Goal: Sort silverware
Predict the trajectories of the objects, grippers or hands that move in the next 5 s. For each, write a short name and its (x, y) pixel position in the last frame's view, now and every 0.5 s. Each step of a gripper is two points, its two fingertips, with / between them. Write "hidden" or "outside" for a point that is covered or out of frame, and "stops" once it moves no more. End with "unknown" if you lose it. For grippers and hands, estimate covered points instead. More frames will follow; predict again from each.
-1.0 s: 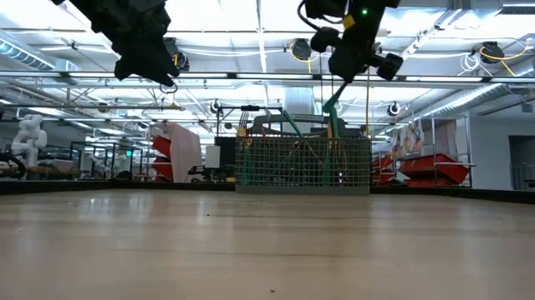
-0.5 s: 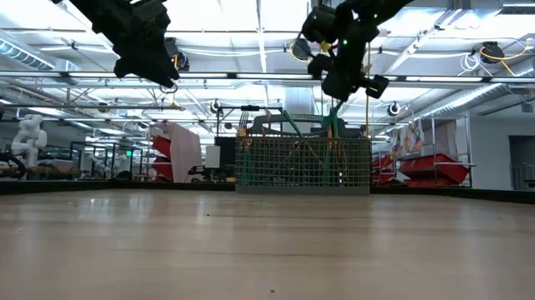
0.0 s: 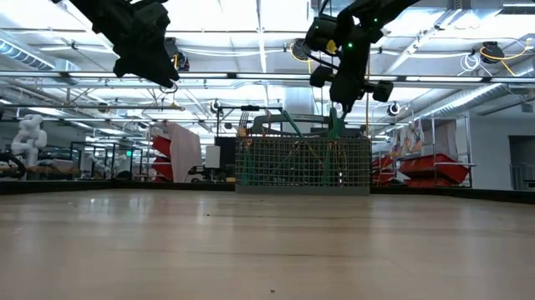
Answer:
gold knife with green handle: (339, 124) (335, 147) stops
robot's left gripper: (172, 88)/(178, 80) (172, 88)/(178, 80) (183, 77)/(189, 69) outside (159, 27)/(151, 8) (159, 67)/(155, 50) (136, 101)/(128, 81) (133, 111)/(125, 91) stops
robot's right gripper: (346, 110)/(346, 110) (353, 123)/(346, 121) (339, 95)/(332, 86) (416, 8)/(408, 19) (416, 36)/(407, 54) (416, 88)/(406, 100) stops

